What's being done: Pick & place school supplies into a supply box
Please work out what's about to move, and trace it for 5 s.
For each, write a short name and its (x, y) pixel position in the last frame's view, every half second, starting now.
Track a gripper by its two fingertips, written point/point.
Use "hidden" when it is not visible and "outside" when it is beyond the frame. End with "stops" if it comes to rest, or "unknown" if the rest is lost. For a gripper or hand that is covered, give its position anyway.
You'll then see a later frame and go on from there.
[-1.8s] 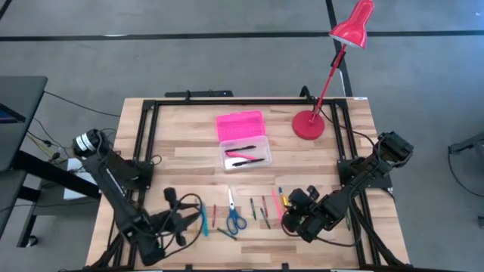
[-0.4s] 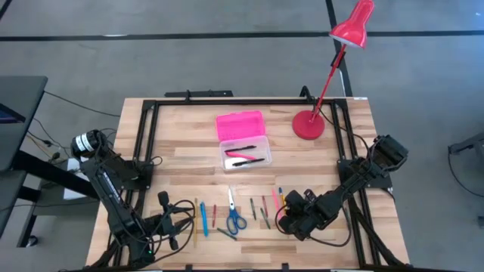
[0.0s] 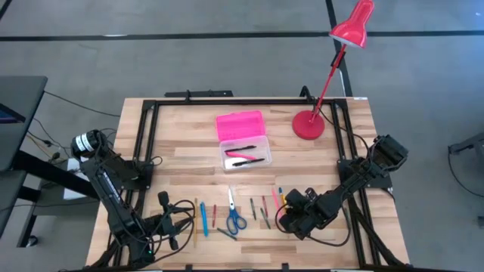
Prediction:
yellow pen: (287, 211) (287, 211) (287, 211) (288, 209) (288, 207) (283, 202) (269, 183) (251, 161) (246, 151) (248, 149) (250, 150)
pink pen: (277, 206) (277, 206) (277, 206) (272, 208) (265, 212) stops
orange pencil with blue eraser: (284, 211) (284, 211) (284, 211) (277, 213) (269, 214) stops
robot's right gripper: (286, 209)/(290, 205) (286, 209)/(289, 205) (286, 211)/(289, 207) (287, 211)/(290, 207) (288, 206)/(288, 205) (284, 202)/(285, 202) (271, 186)/(271, 185) (251, 157)/(251, 156) (250, 149)/(250, 147) (250, 148)/(251, 145) (250, 153)/(252, 147)

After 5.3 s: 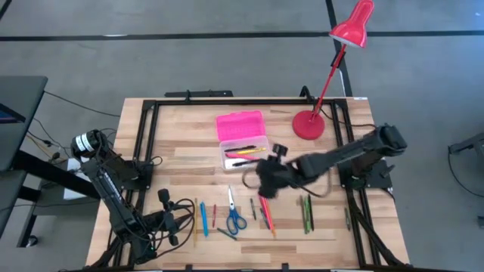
robot's left gripper: (193, 206)/(194, 213) (196, 200)/(198, 207) (195, 205)/(197, 212) (195, 209)/(198, 214) (195, 210)/(198, 215) (192, 211)/(195, 216) (185, 213)/(186, 216) (186, 211)/(186, 211) (184, 200)/(184, 200) (185, 184)/(185, 184) (215, 162)/(215, 162)
robot's right gripper: (259, 170)/(261, 164) (269, 190)/(271, 183) (275, 201)/(278, 195) (279, 201)/(281, 195) (279, 198)/(281, 192) stops

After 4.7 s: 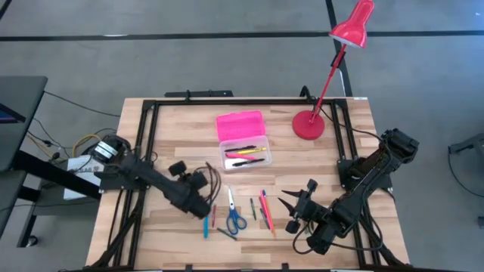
robot's left gripper: (192, 175)/(193, 176) (236, 154)/(236, 154) (248, 139)/(248, 139) (250, 147)/(250, 147) (247, 146)/(249, 150) (245, 154)/(247, 159) (231, 192)/(232, 197) (219, 209)/(220, 214) (212, 209)/(212, 214) stops
robot's right gripper: (279, 197)/(282, 191) (279, 197)/(282, 191) (279, 197)/(282, 191) (280, 196)/(282, 190) (279, 196)/(282, 190) (280, 198)/(283, 192) (278, 202)/(281, 196) (274, 207)/(277, 202) (284, 214)/(287, 209) (296, 208)/(301, 204) (299, 204)/(303, 201)

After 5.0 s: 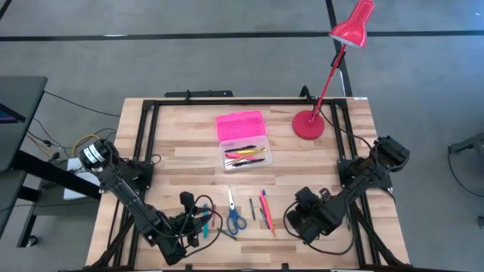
dark olive pen: hidden (303, 215) (303, 215) (303, 215) (303, 215) (303, 215) hidden hidden hidden hidden (265, 184)
robot's right gripper: (299, 204)/(303, 201) (299, 200)/(303, 196) (299, 200)/(303, 197) (298, 202)/(303, 199) (298, 203)/(302, 199) (297, 202)/(302, 199) (298, 203)/(303, 200) (300, 205)/(303, 203) (299, 206)/(301, 204) (283, 206)/(284, 206) (265, 191)/(265, 191)

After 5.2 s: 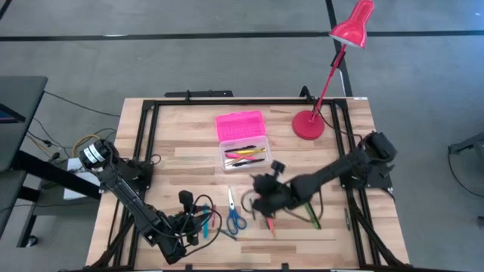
dark olive pen: (265, 184) (250, 162) (241, 149) stops
robot's left gripper: (210, 207)/(211, 212) (206, 204)/(207, 209) (204, 206)/(205, 211) (204, 206)/(205, 211) (203, 204)/(205, 209) (200, 207)/(202, 212) (200, 210)/(203, 216) (199, 212)/(204, 220) (202, 208)/(208, 216) (202, 209)/(208, 218) (194, 213)/(200, 221)
robot's right gripper: (254, 177)/(255, 176) (240, 149)/(241, 149) (241, 141)/(242, 140) (242, 143)/(243, 139) (241, 155)/(242, 152) (248, 180)/(249, 176) (272, 189)/(275, 186) (280, 196)/(282, 192) stops

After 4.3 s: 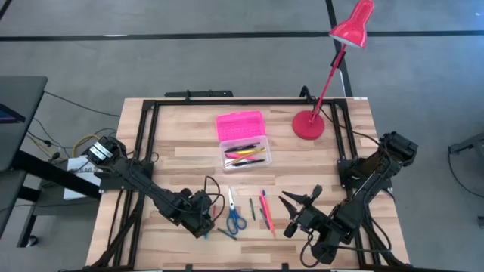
blue pen: (206, 221) (200, 222) (194, 223) (189, 224) (187, 220) (185, 217) hidden hidden hidden (245, 147) (245, 147)
robot's left gripper: (203, 208)/(209, 216) (199, 211)/(205, 220) (188, 214)/(195, 223) (184, 214)/(189, 222) (186, 214)/(187, 217) (188, 211)/(189, 216) (190, 210)/(191, 212) (193, 196)/(194, 198) (232, 164)/(232, 166) (245, 147)/(246, 150) (244, 147)/(246, 150)

